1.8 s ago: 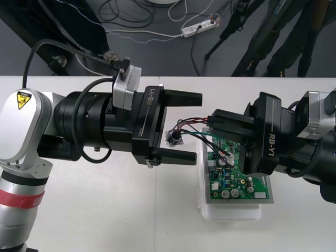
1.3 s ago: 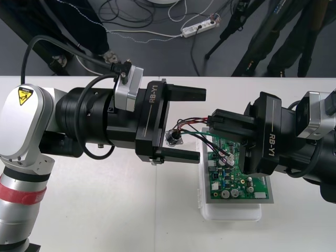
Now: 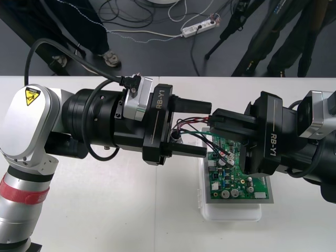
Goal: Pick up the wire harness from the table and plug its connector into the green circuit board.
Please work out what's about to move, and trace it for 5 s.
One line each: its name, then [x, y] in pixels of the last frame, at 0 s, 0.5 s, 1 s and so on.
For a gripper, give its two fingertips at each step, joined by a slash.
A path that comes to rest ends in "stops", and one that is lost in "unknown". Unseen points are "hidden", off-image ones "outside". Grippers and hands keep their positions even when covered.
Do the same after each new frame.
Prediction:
wire harness: [198, 138] [198, 138] [198, 138] [198, 138] [197, 139] [197, 139] [197, 140] [197, 140] [196, 140] [184, 142] [165, 143]
robot's left gripper: [203, 153]/[208, 117] [205, 144]/[207, 121] [205, 142]/[207, 119] [205, 140]/[207, 119] [202, 138]/[205, 118] [199, 139]/[201, 119] [200, 128]/[200, 128] [200, 128]/[200, 127] [198, 128]/[199, 127] [181, 134]/[181, 133] [155, 132]/[155, 132]
robot's right gripper: [212, 121]/[213, 115] [212, 121]/[213, 115] [212, 121]/[213, 115] [212, 122]/[213, 115] [211, 124]/[212, 118] [211, 124]/[212, 118] [211, 125]/[212, 118] [211, 125]/[212, 118] [212, 151]/[217, 100] [227, 168]/[225, 117] [241, 171]/[237, 123]

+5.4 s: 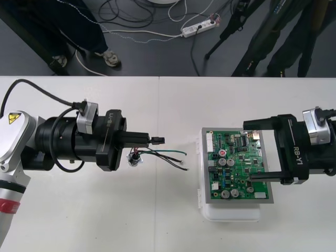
wire harness: [156, 152] [153, 159] [150, 166] [154, 173] [158, 179] [164, 177] [172, 171] [180, 170] [183, 170] stops
robot's left gripper: [146, 144]/[146, 143] [142, 151]/[142, 150] [144, 161]/[144, 160] [147, 174]/[147, 173] [152, 177]/[153, 176] [162, 174]/[162, 173] [172, 167]/[172, 167] [184, 167]/[184, 167] [189, 169]/[189, 169] [193, 169]/[193, 168] [193, 169]/[193, 169]
robot's right gripper: [248, 171]/[242, 127] [265, 164]/[261, 121] [283, 170]/[280, 129] [287, 186]/[282, 148] [287, 186]/[281, 150] [285, 179]/[277, 145] [287, 177]/[279, 143] [279, 177]/[273, 144] [277, 180]/[270, 147] [272, 180]/[266, 147] [270, 180]/[264, 148]

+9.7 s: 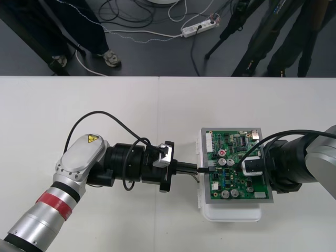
robot's left gripper: [193, 174]/[193, 173] [193, 173]/[193, 172] [193, 173]/[193, 172] [195, 172]/[195, 171] [195, 171]/[195, 171] [198, 172]/[198, 171] [198, 172]/[198, 171] [198, 176]/[198, 168] [191, 182]/[191, 147] [165, 172]/[164, 138] [131, 167]/[133, 133]
robot's right gripper: [268, 183]/[262, 151] [268, 183]/[262, 151] [268, 183]/[262, 151] [268, 184]/[262, 151] [268, 184]/[262, 151] [268, 184]/[262, 151] [268, 184]/[262, 151] [268, 184]/[262, 151] [268, 184]/[262, 151] [268, 184]/[262, 151] [285, 178]/[278, 145]

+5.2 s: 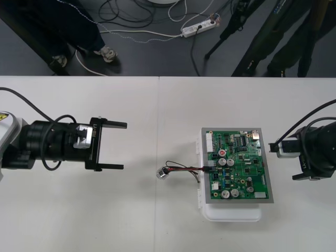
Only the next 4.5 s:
robot's left gripper: [120, 167]/[124, 131] [105, 164]/[110, 126] [91, 162]/[99, 121] [85, 164]/[95, 121] [79, 169]/[91, 125] stops
robot's right gripper: [294, 172]/[287, 140] [296, 156]/[292, 121] [302, 151]/[295, 112] [303, 150]/[293, 106] [304, 165]/[293, 119] [303, 172]/[292, 128] stops

